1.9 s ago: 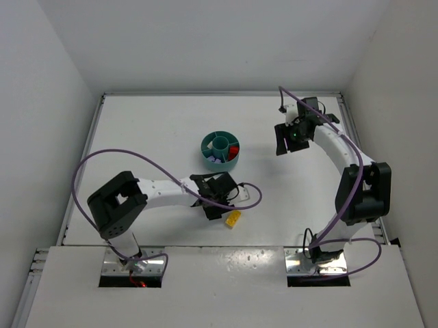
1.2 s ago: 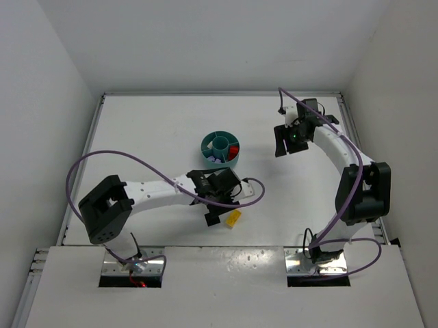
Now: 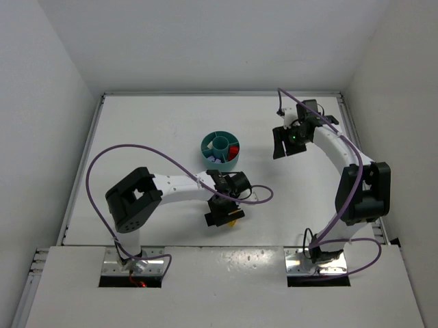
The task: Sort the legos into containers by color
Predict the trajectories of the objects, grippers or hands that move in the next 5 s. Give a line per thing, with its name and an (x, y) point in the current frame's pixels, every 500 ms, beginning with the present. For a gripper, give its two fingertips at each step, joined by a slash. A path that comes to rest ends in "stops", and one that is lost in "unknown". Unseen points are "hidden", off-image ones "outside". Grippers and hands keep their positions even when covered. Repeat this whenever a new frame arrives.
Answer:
robot's left gripper: (214, 208)/(220, 225) (214, 211)/(219, 227) (216, 213)/(219, 224) (218, 211)/(222, 222) (233, 145)/(241, 155) (231, 114)/(240, 120) (233, 114)/(241, 118) (229, 128)/(237, 133) (226, 130)/(235, 135) (222, 130)/(234, 136) (202, 91)/(217, 97)
robot's right gripper: (275, 157)/(286, 154) (275, 158)/(286, 155) (275, 159)/(286, 156) (275, 159)/(286, 156) (275, 159)/(286, 156) (275, 159)/(286, 156) (274, 160)/(286, 158) (274, 160)/(285, 157) (274, 160)/(285, 158) (273, 160)/(285, 158) (260, 174)/(269, 168)

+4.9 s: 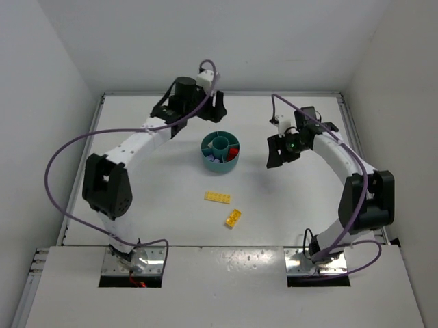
long yellow lego plate: (218, 197) (218, 197) (218, 197) (218, 197) (218, 197) hidden hidden hidden (236, 120) (233, 125) hidden
robot's left gripper: (213, 105)/(226, 112) (157, 110)/(173, 113) (146, 124)/(163, 126) (148, 128)/(163, 130) (147, 129)/(162, 131) (149, 132)/(164, 133) (158, 136)/(170, 138) (158, 139)/(170, 141) (158, 142)/(170, 144) stops
robot's right gripper: (267, 167)/(277, 162) (234, 195)/(240, 184) (226, 198)/(231, 187) (224, 204)/(228, 192) (226, 201)/(228, 196) (240, 188)/(241, 181) (245, 151)/(245, 144) (237, 126)/(234, 119) (238, 123)/(234, 117) (237, 127)/(232, 121) (235, 134)/(230, 128)

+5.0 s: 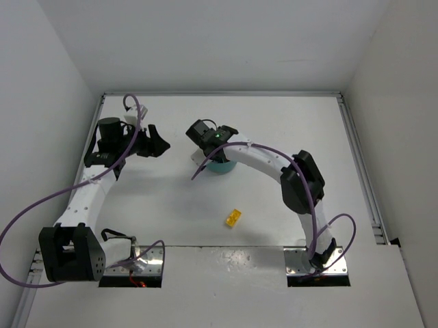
short yellow lego brick: (233, 218) (233, 218) (233, 218) (233, 218) (233, 218) hidden hidden hidden hidden hidden (231, 124)
robot's right gripper: (235, 135)/(230, 129) (229, 137)/(221, 128) (222, 130)/(222, 120) (252, 208)/(252, 192) (243, 216)/(234, 203) (236, 221)/(225, 211) (238, 224)/(227, 213) (237, 227)/(226, 217) (220, 219)/(215, 212) (206, 144)/(209, 136) (226, 117)/(230, 114)

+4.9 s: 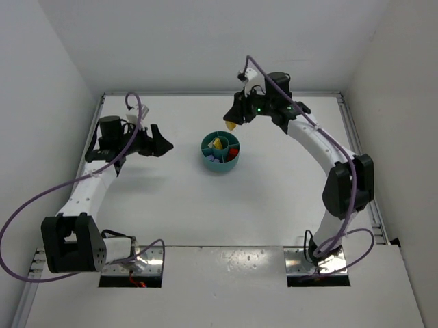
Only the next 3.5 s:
short yellow lego brick: (231, 123) (232, 136) (231, 131) (229, 132) (226, 137) (222, 140) (223, 143) (223, 145)
robot's right gripper: (224, 117)/(229, 113) (226, 128)/(229, 125) (227, 126)/(231, 122) (225, 128)/(229, 124) (222, 132)/(225, 129) (217, 136)/(220, 132) (217, 140)/(221, 134) (217, 132)/(225, 125)

